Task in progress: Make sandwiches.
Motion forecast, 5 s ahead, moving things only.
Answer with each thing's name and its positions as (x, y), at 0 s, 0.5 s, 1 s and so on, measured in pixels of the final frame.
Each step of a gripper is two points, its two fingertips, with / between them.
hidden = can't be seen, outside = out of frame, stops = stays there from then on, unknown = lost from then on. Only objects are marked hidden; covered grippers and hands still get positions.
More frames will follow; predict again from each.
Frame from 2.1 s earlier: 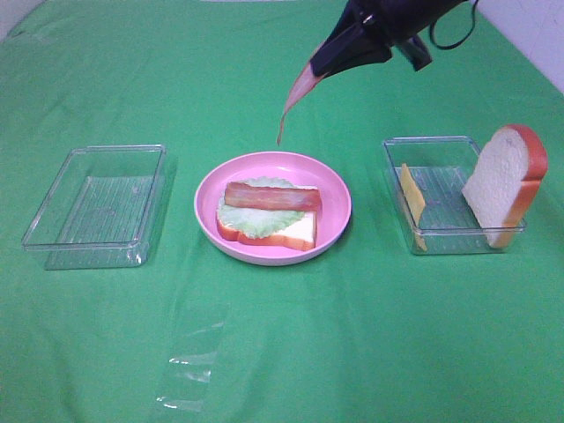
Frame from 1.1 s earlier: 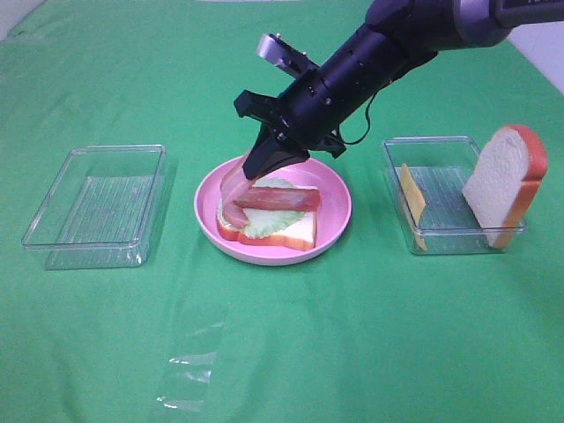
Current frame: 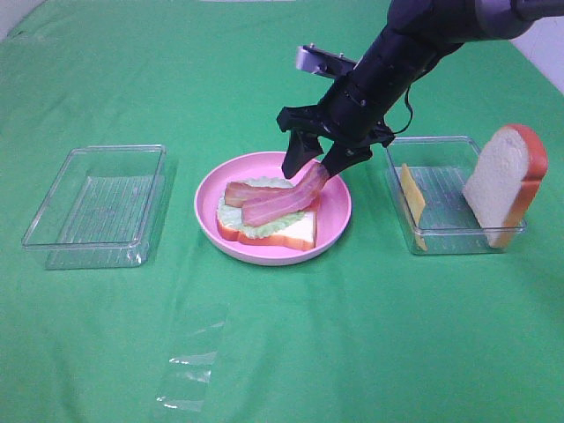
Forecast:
yellow cheese slice: (412, 203) (412, 203) (412, 203) (412, 203) (413, 203) (414, 204) (416, 204) (417, 199) (375, 127) (247, 133) (250, 153)
black robot gripper: (286, 177)/(326, 175) (323, 140)/(392, 137) (370, 157)/(444, 152) (376, 179)/(441, 177) (385, 191)/(433, 190) (396, 196)/(423, 193) (404, 198)/(419, 193) (408, 191)/(417, 185) (368, 114)/(373, 120) (245, 117)/(249, 125) (249, 137)/(253, 144)

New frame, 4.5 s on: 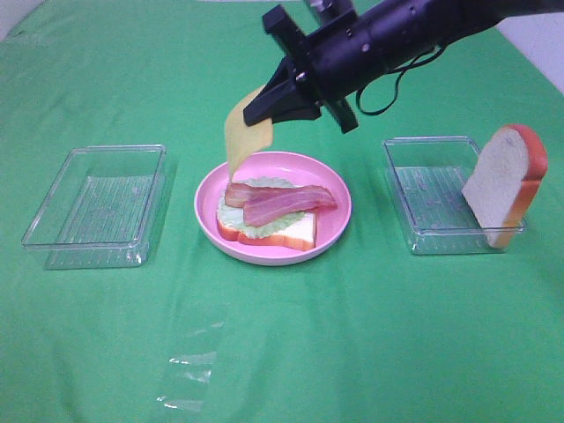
yellow cheese slice: (247, 131) (250, 152) (253, 172) (258, 189) (267, 199) stops
black robot gripper: (245, 115)/(248, 123) (249, 135)/(253, 143) (253, 155)/(257, 162) (261, 164)/(279, 171) (278, 151)/(337, 161) (357, 134)/(429, 141) (459, 116)/(534, 117) (474, 156)/(555, 161) (490, 170)/(541, 166) (499, 172)/(535, 164) (497, 168)/(532, 160)

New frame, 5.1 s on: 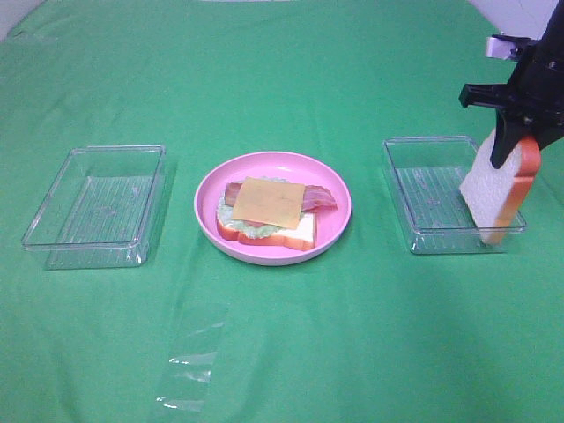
white bread slice: (500, 182) (417, 142) (335, 101) (291, 109) (272, 149) (262, 178) (268, 182) (272, 186) stops
black robot gripper: (496, 167)/(531, 160) (418, 125)/(452, 123) (340, 82)/(373, 87) (298, 90)/(329, 97) (278, 131)/(308, 138) (264, 158)/(298, 170) (274, 151)/(326, 175) (384, 114)/(444, 128) (470, 104)/(530, 111) (516, 131)/(562, 135) outside

